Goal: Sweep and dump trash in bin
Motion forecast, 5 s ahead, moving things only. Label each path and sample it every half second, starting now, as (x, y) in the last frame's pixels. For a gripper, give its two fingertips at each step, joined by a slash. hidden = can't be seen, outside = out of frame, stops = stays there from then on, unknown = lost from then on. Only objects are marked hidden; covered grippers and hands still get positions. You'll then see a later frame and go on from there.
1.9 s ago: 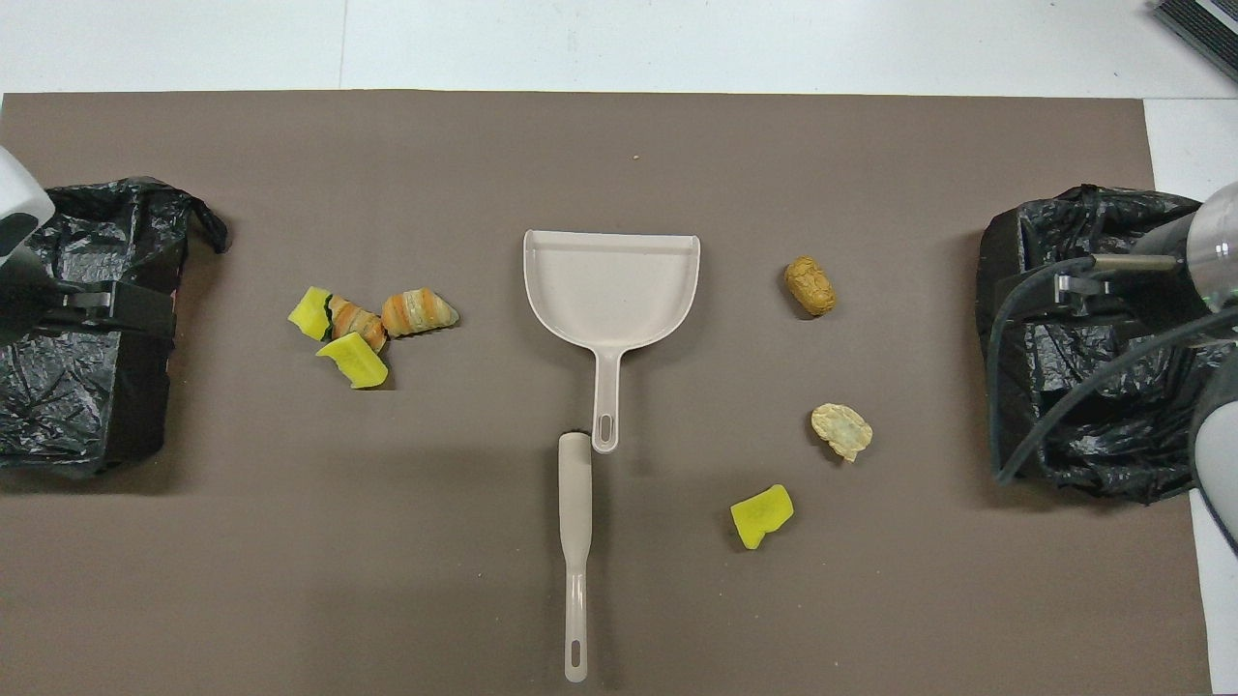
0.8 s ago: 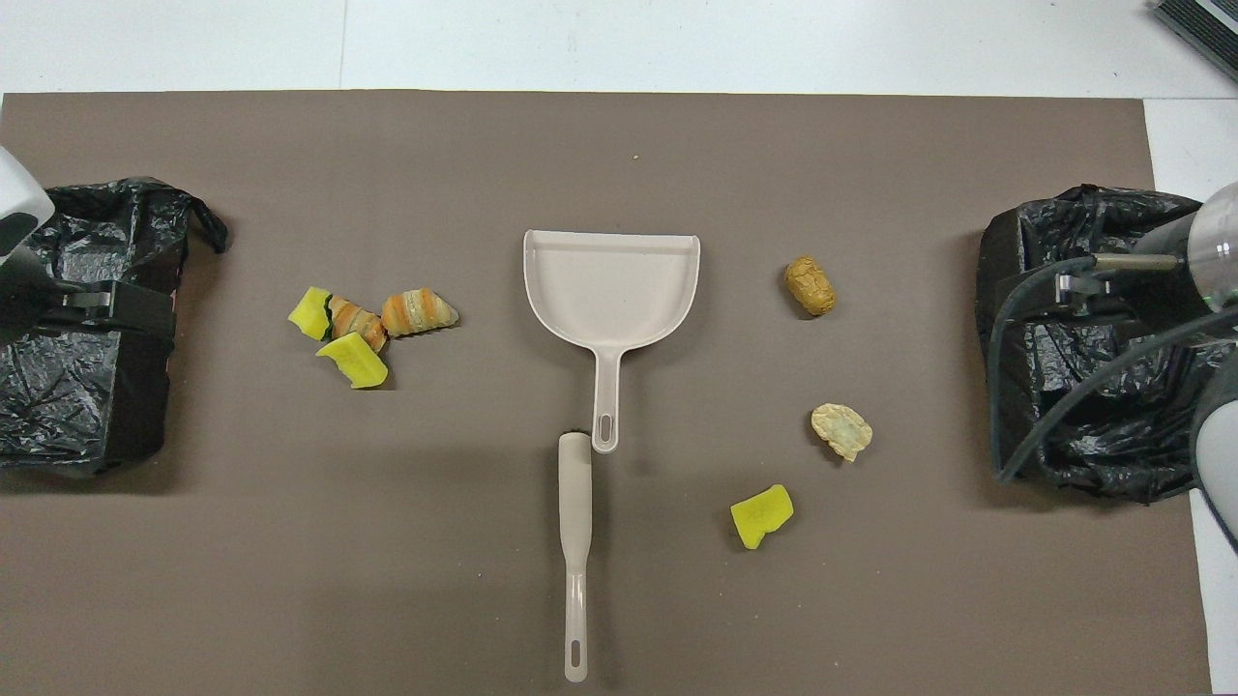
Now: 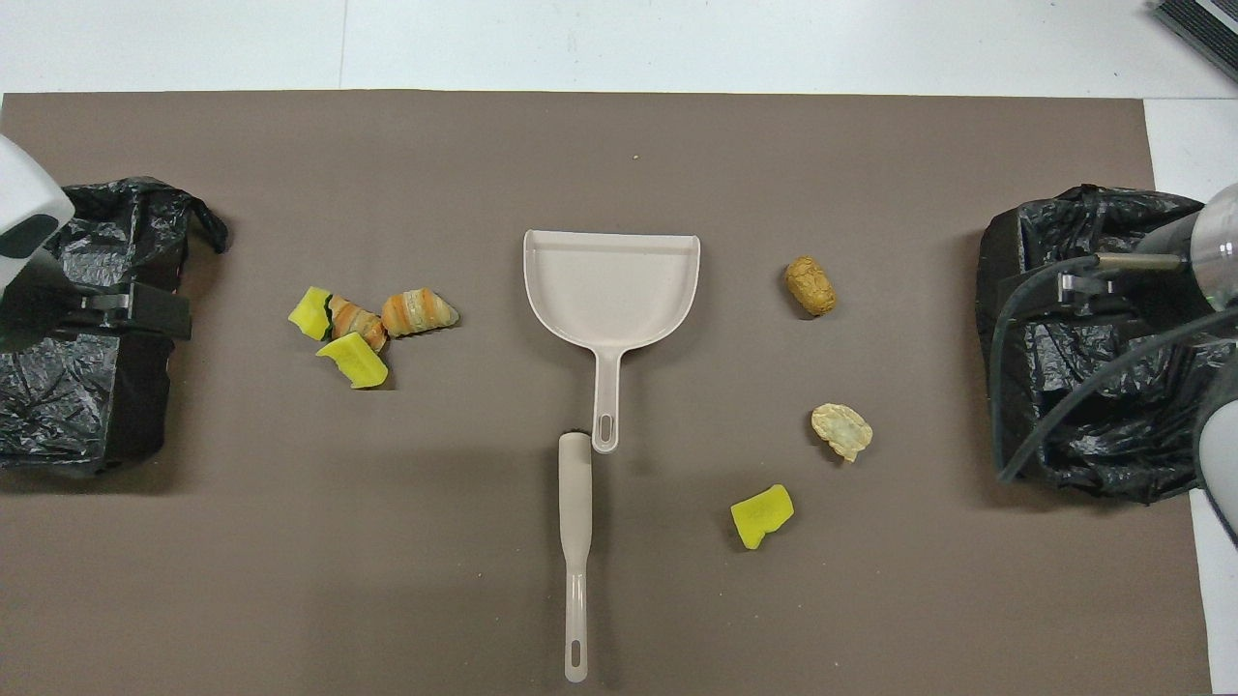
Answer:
beige hand brush: (575, 547) (575, 547) (575, 547) (575, 547) (575, 546) (564, 539) (490, 507) (381, 467) (279, 378) (251, 322) (259, 322)
robot's left gripper: (176, 324)/(68, 325) (377, 427)/(281, 421) (567, 534)/(482, 526) (622, 596)/(549, 589) (598, 599)/(544, 594) (565, 579)/(546, 577) (499, 561)/(478, 558) (389, 532)/(367, 531) (283, 440)/(261, 441) (264, 367)/(243, 369) (257, 367)/(237, 370)
robot's right gripper: (1120, 325)/(1007, 317) (1119, 308)/(1006, 299) (1021, 279)/(917, 270) (851, 275)/(758, 271) (752, 301)/(666, 302) (649, 351)/(572, 352) (641, 366)/(569, 367) (647, 379)/(576, 379) (629, 402)/(577, 402) (616, 403)/(591, 403) (615, 400)/(591, 401)

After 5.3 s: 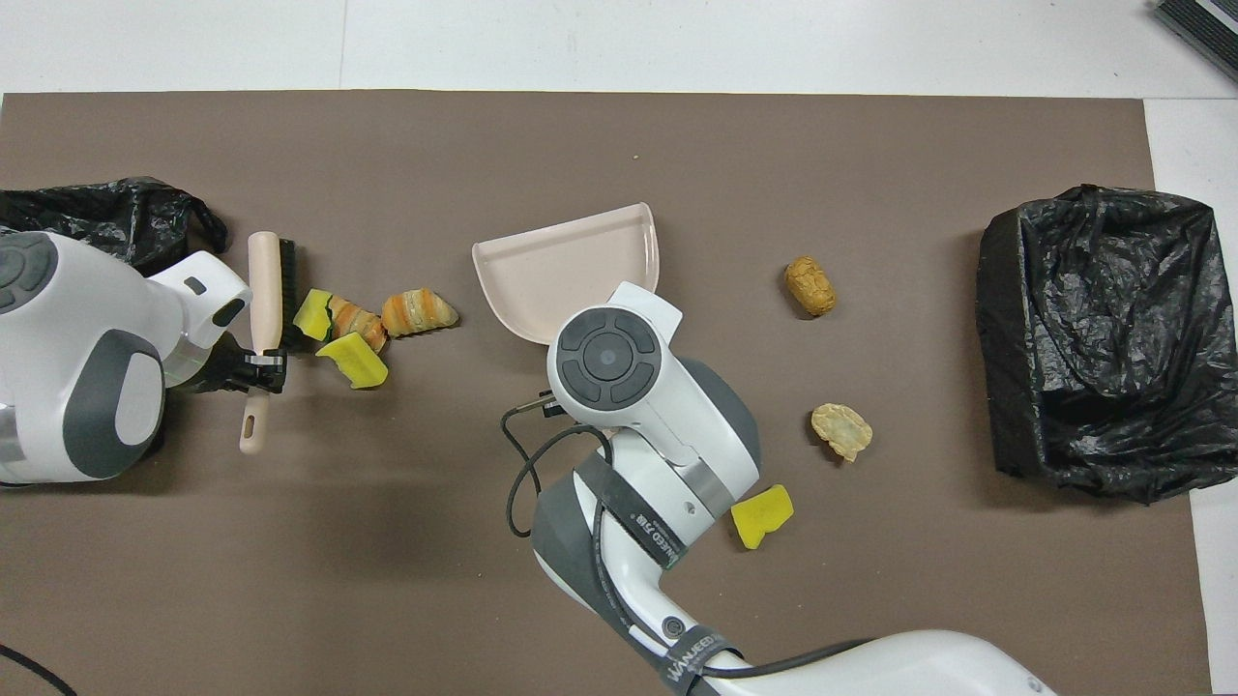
beige dustpan: (578, 288) (559, 282) (567, 304) (589, 323) (594, 333) (597, 333) (601, 333) (617, 329) (625, 340) stops
beige hand brush: (265, 331) (292, 354) (333, 358) (371, 360) (439, 363) (495, 362) (484, 349) (428, 349) (429, 354) (509, 386) (514, 381)
small yellow-green sponge piece: (313, 313) (327, 325) (364, 331) (402, 331) (467, 330) (522, 329) (554, 330) (555, 331) (553, 342) (575, 353) (596, 370)
notched yellow sponge piece: (354, 360) (357, 361) (387, 373) (423, 376) (481, 374) (520, 366) (525, 360) (522, 362) (522, 363) (564, 379) (590, 400)
small croissant piece: (358, 323) (365, 325) (401, 331) (439, 333) (494, 331) (533, 325) (566, 331) (578, 327) (588, 338) (601, 339) (608, 343)
large striped croissant piece: (418, 311) (420, 311) (447, 306) (473, 297) (500, 284) (515, 276) (510, 278) (495, 284) (495, 284) (528, 283) (551, 287)
robot's left gripper: (274, 380)/(254, 382) (305, 401)/(285, 404) (351, 405)/(331, 409) (389, 406)/(370, 410) (470, 414)/(451, 417) (529, 405)/(510, 410) (512, 403)/(493, 409) (444, 383)/(425, 388) (451, 399)/(432, 403) (534, 435)/(514, 437) (563, 449)/(543, 451)
robot's right gripper: (618, 390)/(594, 397) (651, 356)/(633, 373) (684, 332)/(675, 356) (709, 323)/(707, 348) (710, 326)/(709, 350) (712, 326)/(711, 350) (712, 325)/(711, 349) (734, 318)/(733, 342) (739, 324)/(741, 348) stops

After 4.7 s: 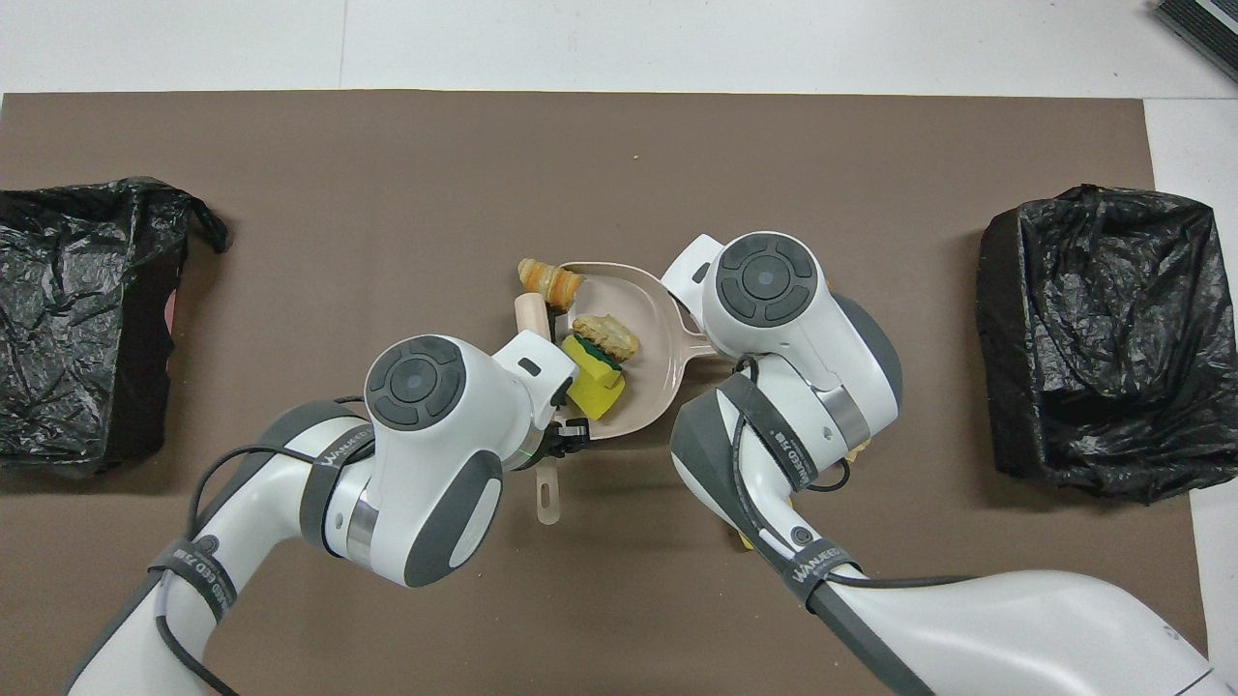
beige dustpan: (625, 348) (625, 351) (625, 352) (625, 352) (625, 352) (624, 352) (625, 352) (629, 348) (651, 328) (717, 295) (805, 258)
beige hand brush: (540, 398) (500, 371) (475, 342) (514, 356) (504, 371) (491, 446) (507, 516) (537, 539) stops
small yellow-green sponge piece: (590, 360) (600, 376) (602, 379) (602, 379) (602, 379) (599, 379) (600, 378) (606, 373) (625, 354) (690, 323) (773, 287)
notched yellow sponge piece: (592, 389) (589, 406) (588, 410) (588, 410) (588, 410) (587, 410) (589, 410) (594, 406) (612, 388) (675, 359) (755, 323)
small croissant piece: (607, 336) (609, 346) (609, 348) (609, 348) (609, 348) (607, 347) (607, 346) (613, 342) (633, 321) (696, 289) (781, 250)
large striped croissant piece: (549, 282) (553, 290) (553, 292) (574, 297) (577, 301) (574, 302) (574, 302) (580, 297) (599, 274) (662, 239) (748, 196)
robot's left gripper: (558, 445)/(539, 447) (531, 435)/(510, 437) (463, 385)/(443, 385) (520, 407)/(501, 405) (526, 425)/(507, 424) (485, 478)/(463, 480) (520, 565)/(499, 568) (560, 588)/(540, 590) (562, 583)/(538, 587) (571, 544)/(499, 559) (530, 476)/(456, 491)
robot's right gripper: (739, 331)/(741, 355) (741, 332)/(743, 356) (741, 332)/(743, 356) (741, 333)/(743, 356) (741, 333)/(743, 356) (740, 332)/(742, 356) (739, 330)/(741, 353) (742, 328)/(744, 352) (762, 309)/(763, 333) (851, 278)/(853, 303) (931, 253)/(931, 280)

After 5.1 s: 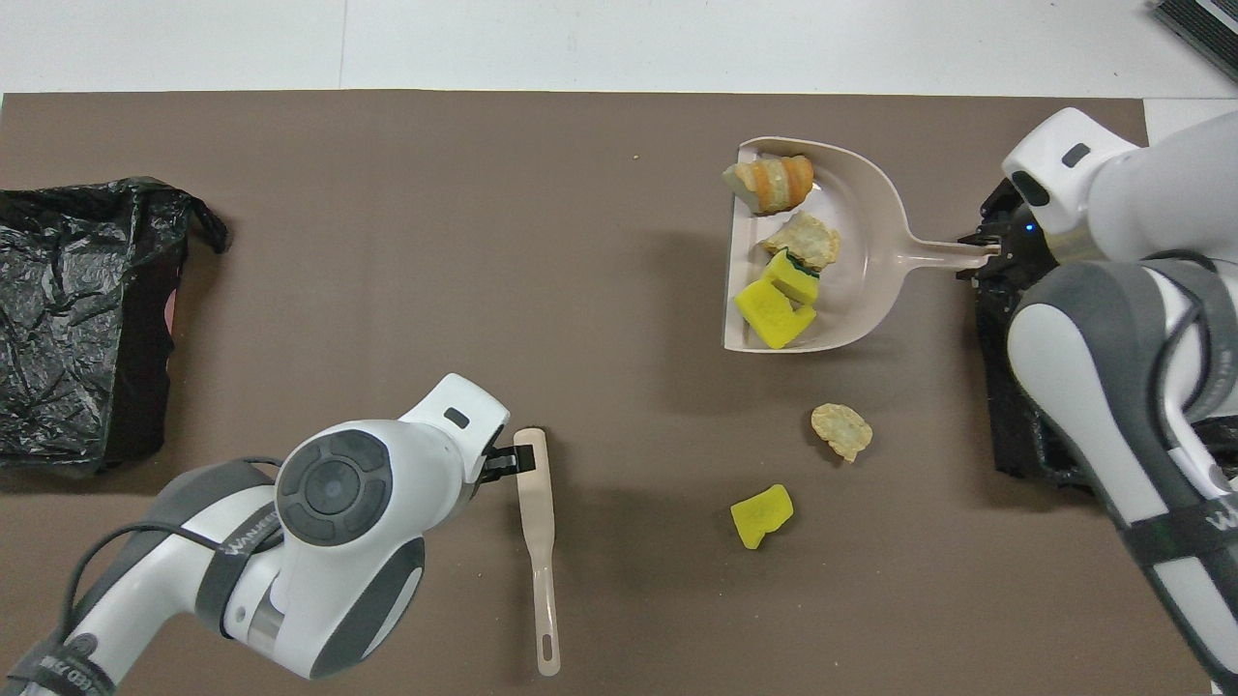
beige dustpan: (828, 247) (982, 251) (1153, 301) (1218, 304) (1195, 321) (1192, 325) (1213, 336) (1234, 336) (1234, 324) (1218, 306) (1209, 270)
small yellow-green sponge piece: (793, 276) (936, 280) (1111, 330) (1188, 323) (1157, 334) (1143, 336) (1149, 340) (1116, 340) (1113, 344) (1114, 365) (1114, 365)
notched yellow sponge piece: (774, 313) (913, 315) (1087, 365) (1152, 349) (1122, 357) (1113, 364) (1128, 373) (1116, 373) (1107, 378) (1085, 429) (1083, 429)
small croissant piece: (803, 240) (949, 243) (1127, 292) (1206, 294) (1186, 314) (1170, 313) (1173, 313) (1145, 313) (1143, 313) (1144, 334) (1149, 344)
large striped croissant piece: (770, 184) (918, 184) (1097, 234) (1179, 244) (1144, 267) (1134, 273) stops
robot's left gripper: (513, 459)/(437, 473) (398, 393)/(318, 398) (244, 372)/(156, 370) (174, 368)/(68, 363) (171, 368)/(66, 364) (164, 367)/(58, 364) (164, 367)/(58, 364) (168, 367)/(61, 363) (154, 359)/(45, 356) stops
robot's right gripper: (967, 246)/(965, 274) (1130, 260)/(1126, 289) outside outside outside outside outside outside outside outside outside

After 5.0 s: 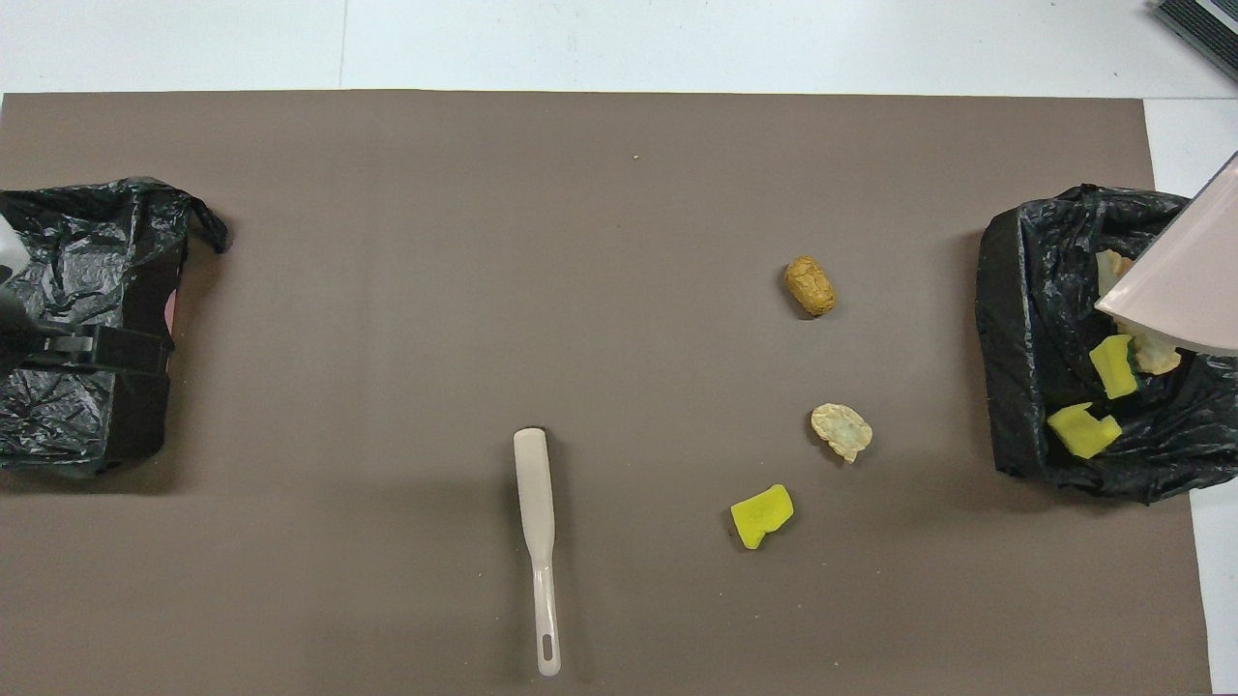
beige dustpan: (1209, 271) (1200, 262) (1191, 230) (1123, 181) (960, 142) (801, 132) (700, 143) (596, 185) (548, 211) (538, 216) (534, 222)
robot's right gripper: outside outside outside outside (1075, 250)/(1045, 269) (853, 252)/(823, 261) (722, 254)/(695, 257) (605, 286)/(580, 287) (557, 315)/(533, 315) (552, 317)/(528, 317) (549, 320)/(524, 321)

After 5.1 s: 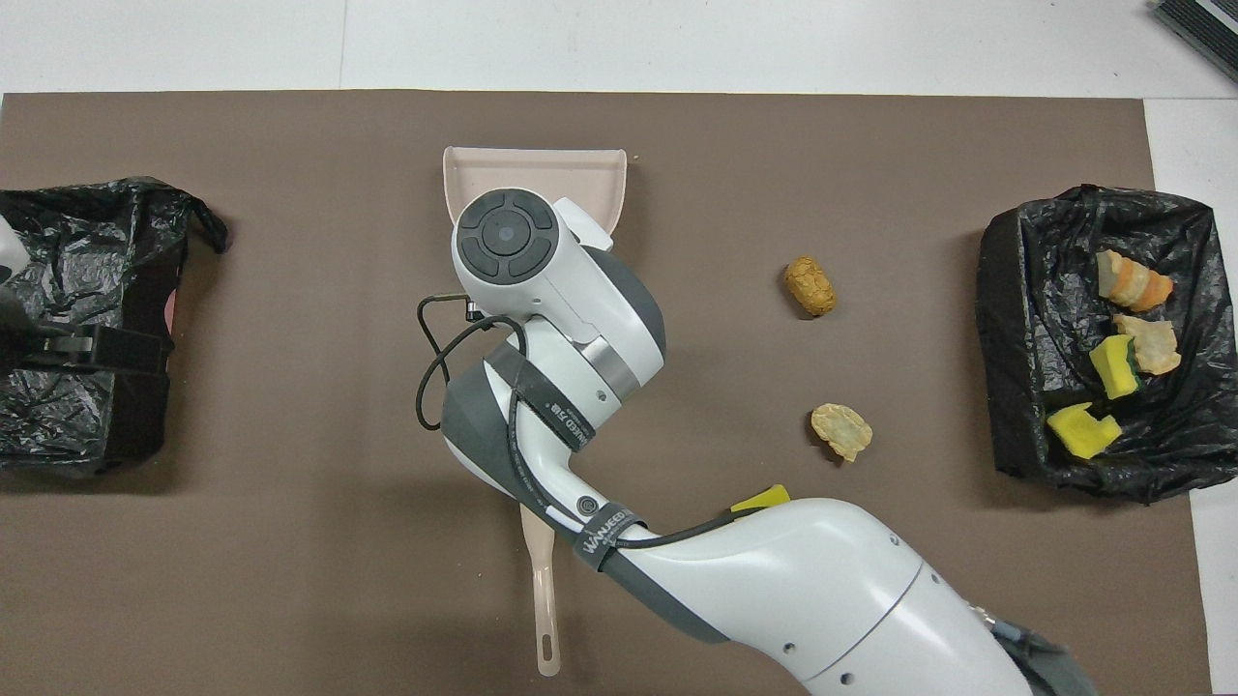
beige hand brush: (538, 543) (538, 543) (538, 543) hidden (538, 543) (538, 543) (539, 543) (542, 538) (571, 524) (650, 525) (694, 539)
robot's left gripper: (154, 359)/(45, 356) (154, 359)/(45, 356) (154, 359)/(45, 356) (154, 359)/(45, 356) (154, 359)/(45, 356) (154, 359)/(45, 356) (154, 359)/(45, 356) (154, 359)/(45, 356) (154, 359)/(45, 356) (176, 361)/(68, 355) (375, 313)/(281, 311)
robot's right gripper: (549, 321)/(525, 322) (549, 329)/(521, 330) (565, 313)/(493, 306) (584, 397)/(500, 394) (575, 545)/(495, 551) (587, 596)/(513, 603) (585, 608)/(526, 615) (565, 606)/(544, 609) (580, 592)/(558, 593) (655, 593)/(633, 587) (674, 619)/(657, 604)

